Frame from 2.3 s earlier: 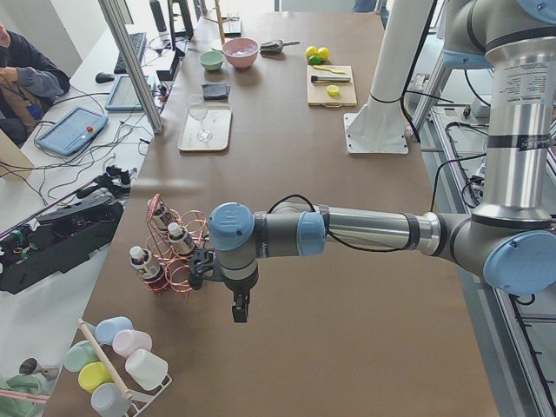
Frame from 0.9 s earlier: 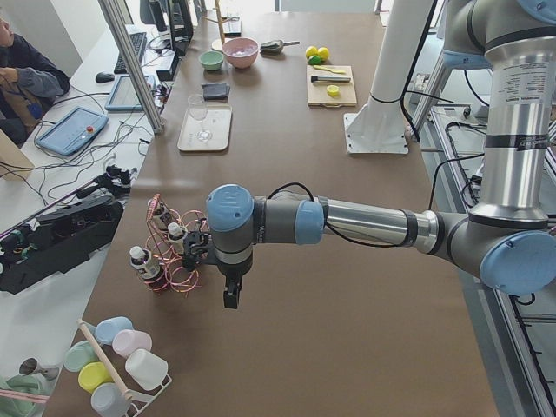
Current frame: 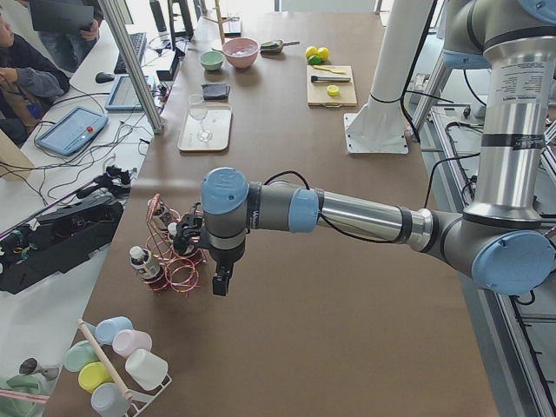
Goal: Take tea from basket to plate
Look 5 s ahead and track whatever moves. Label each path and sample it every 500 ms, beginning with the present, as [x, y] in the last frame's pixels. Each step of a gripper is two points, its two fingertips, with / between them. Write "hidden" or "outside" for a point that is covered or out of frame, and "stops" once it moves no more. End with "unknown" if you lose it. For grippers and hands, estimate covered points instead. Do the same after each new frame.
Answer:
robot's left gripper: [223, 291]/[233, 259] [208, 282]/[225, 252] [183, 261]/[211, 238] [142, 245]/[178, 229] [130, 223]/[166, 216] [135, 209]/[168, 207] [133, 209]/[167, 208] [132, 209]/[166, 208] [134, 209]/[167, 208] [139, 210]/[172, 208] [141, 213]/[172, 213]

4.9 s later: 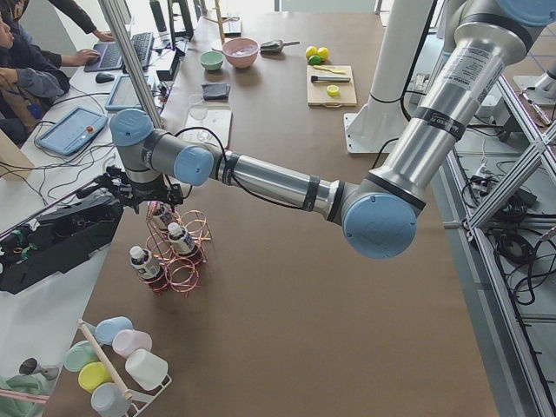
copper wire basket: [177, 249] [180, 249] [182, 248] [188, 234] [197, 211] [209, 188] [224, 165] [238, 142] [263, 127] [274, 122] [274, 121]
tea bottle with white cap: [164, 220] [166, 222] [168, 223] [173, 210] [181, 185] [195, 162] [211, 140] [228, 119] [252, 107] [262, 104] [262, 103]
tea bottle with white cap: [184, 243] [187, 242] [190, 240] [196, 227] [205, 204] [218, 182] [233, 161] [248, 139] [271, 124] [282, 118] [282, 117]
tea bottle with white cap: [149, 268] [153, 269] [157, 269] [164, 256] [172, 231] [186, 207] [202, 181] [218, 156] [244, 141] [256, 136] [258, 134]
robot's left gripper: [140, 212]/[172, 211] [148, 215]/[165, 215] [151, 215]/[160, 215] [150, 205]/[159, 205] [162, 171]/[170, 172] [177, 141]/[185, 142] [202, 115]/[209, 116] [225, 96]/[232, 97] [248, 81]/[254, 82] [264, 78]/[270, 79] [268, 77]/[273, 77]
robot's right gripper: [288, 3]/outside [288, 3]/outside [288, 3]/outside [288, 3]/outside [288, 3]/outside [288, 3]/outside [288, 3]/outside [287, 2]/outside [286, 3]/outside [285, 4]/outside [278, 6]/[276, 1]

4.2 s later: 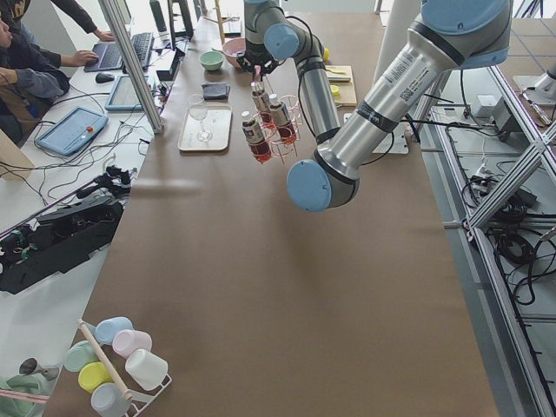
tea bottle with white cap: [262, 104] [262, 103] [262, 102] [263, 102] [268, 102] [267, 102] [267, 102] [267, 102] [268, 102] [268, 102] [263, 93]
tea bottle with white cap: [255, 137] [257, 135] [259, 133] [261, 130] [268, 132] stops
robot's left gripper: [254, 80]/[260, 81] [267, 78]/[273, 78] stops
robot's right gripper: [285, 4]/outside [284, 5]/outside [271, 7]/[267, 2] [257, 19]/[246, 16] [255, 39]/[242, 36] [254, 54]/[241, 51] [257, 65]/[243, 61] [265, 78]/[251, 74] [270, 86]/[256, 81] [264, 90]/[255, 86] [259, 91]/[254, 89]

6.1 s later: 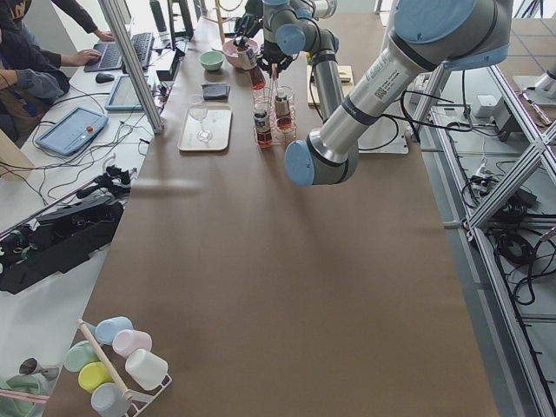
copper wire basket: [275, 113] [272, 111] [267, 111] [247, 129] [227, 147] [215, 175] [203, 202] [191, 230] [182, 252] [181, 261] [181, 264]
tea bottle with white cap: [251, 67] [229, 75] [209, 83] [208, 90] [208, 97] stops
tea bottle with white cap: [282, 109] [280, 108] [276, 109] [257, 126] [237, 143] [223, 171] [210, 198] [198, 224] [190, 245] [189, 254] [189, 256]
tea bottle with white cap: [262, 126] [260, 125] [255, 125] [233, 145] [212, 164] [192, 194] [177, 222] [162, 249] [152, 270] [151, 280] [151, 283]
robot's left gripper: [270, 78]/[276, 78] [271, 76]/[277, 76] [259, 71]/[265, 71] [236, 81]/[243, 81] [214, 104]/[221, 104] [191, 131]/[199, 131] [175, 167]/[183, 167] [160, 199]/[168, 199] [153, 218]/[161, 219] [150, 228]/[158, 228] [149, 231]/[158, 231]
robot's right gripper: [240, 47]/[235, 45] [221, 49]/[217, 46] [198, 65]/[195, 62] [196, 78]/[193, 74] [196, 82]/[193, 78] [195, 83]/[192, 79] [199, 83]/[191, 74] [200, 69]/[191, 61] [219, 43]/[211, 34] [240, 24]/[237, 15] [250, 16]/[249, 5]

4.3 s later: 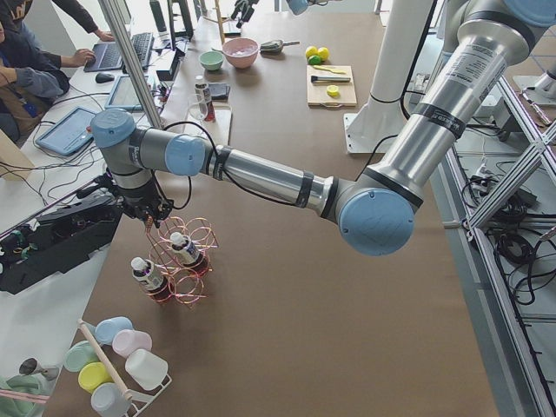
robot's left gripper: [150, 226]/[158, 226] [149, 230]/[158, 231] [148, 231]/[159, 232] [137, 229]/[169, 230] [137, 237]/[172, 234] [150, 254]/[186, 243] [182, 274]/[207, 249] [196, 285]/[208, 253] [206, 289]/[210, 257] [209, 300]/[214, 268] [212, 304]/[216, 272]
robot's right gripper: [236, 28]/[232, 19] [247, 19]/[244, 8] [261, 12]/[262, 4] [273, 13]/[275, 7] stops

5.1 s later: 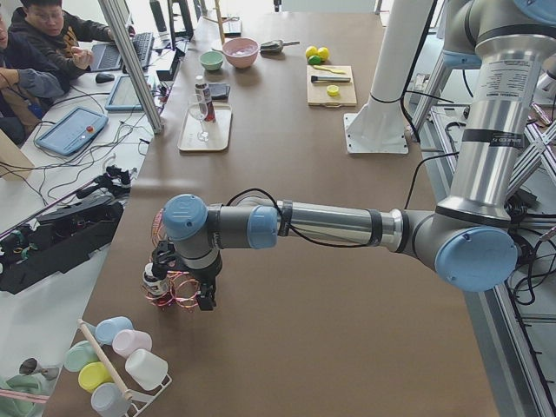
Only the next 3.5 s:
robot's left gripper: [212, 304]/[217, 272] [214, 305]/[218, 273] [216, 307]/[220, 274] [216, 307]/[220, 274] [219, 310]/[223, 277] stops

